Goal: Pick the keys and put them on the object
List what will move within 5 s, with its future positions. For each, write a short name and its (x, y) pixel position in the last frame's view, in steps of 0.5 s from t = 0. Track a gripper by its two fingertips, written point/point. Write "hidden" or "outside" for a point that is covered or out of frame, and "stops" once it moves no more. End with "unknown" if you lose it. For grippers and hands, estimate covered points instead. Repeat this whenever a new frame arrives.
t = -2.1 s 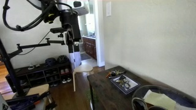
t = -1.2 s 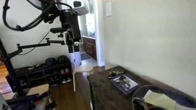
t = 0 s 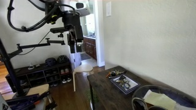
gripper: (80, 52)/(74, 53) (95, 56)/(87, 55) (106, 60)/(97, 59) (106, 60)/(97, 59) (107, 64)/(97, 63) (113, 68)/(102, 66) (116, 68)/(105, 67) (116, 68)/(105, 68) (114, 71)/(104, 71) (116, 72)/(105, 72) (118, 73)/(107, 73)

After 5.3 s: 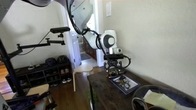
large key bunch with black fob: (117, 74) (116, 74) (115, 74) (115, 74) (115, 73) (116, 73) (121, 72) (124, 75) (125, 80) (125, 83) (125, 83)
gripper: (118, 74)/(109, 74) (117, 74)/(113, 74) (116, 73)/(114, 74) (116, 70)/(114, 70) (116, 68)/(114, 68) (117, 68)/(115, 68) (121, 64)/(119, 65) (123, 69)/(121, 69) (122, 75)/(120, 75) (124, 79)/(121, 79) (128, 80)/(120, 80)

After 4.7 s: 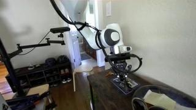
gripper: (125, 80)/(121, 80) (128, 79)/(118, 80) (128, 74)/(116, 75) (124, 71)/(112, 72) (116, 67)/(105, 68) (113, 68)/(103, 69) (115, 70)/(104, 71) (116, 73)/(108, 73) (115, 73)/(112, 74) (115, 72)/(113, 73) (115, 70)/(114, 71)

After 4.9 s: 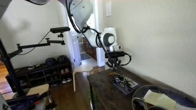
keys with orange keychain: (113, 74) (113, 74) (113, 74) (113, 74) (113, 74) (113, 74) (113, 74) (114, 73) (115, 73) (115, 72) (116, 70)
gripper: (115, 71)/(114, 71) (115, 67)/(114, 67) (118, 66)/(112, 67) (119, 70)/(109, 71) (120, 72)/(110, 72) (120, 72)/(110, 72) (118, 73)/(110, 73) (116, 74)/(113, 73) (115, 73)/(114, 73) (115, 73)/(114, 73) (116, 69)/(115, 69)

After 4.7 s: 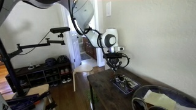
keys with orange keychain: (115, 71) (116, 69) (118, 67) (120, 67) (121, 71) (120, 74) (119, 78) (115, 82) (113, 86) stops
gripper: (115, 72)/(114, 72) (116, 68)/(116, 68) (118, 65)/(118, 65) (121, 65)/(121, 65) (123, 70)/(122, 70) (122, 74)/(122, 74) (122, 75)/(121, 75) (123, 77)/(119, 76) (126, 74)/(116, 73) (123, 69)/(111, 68) (116, 64)/(106, 62)

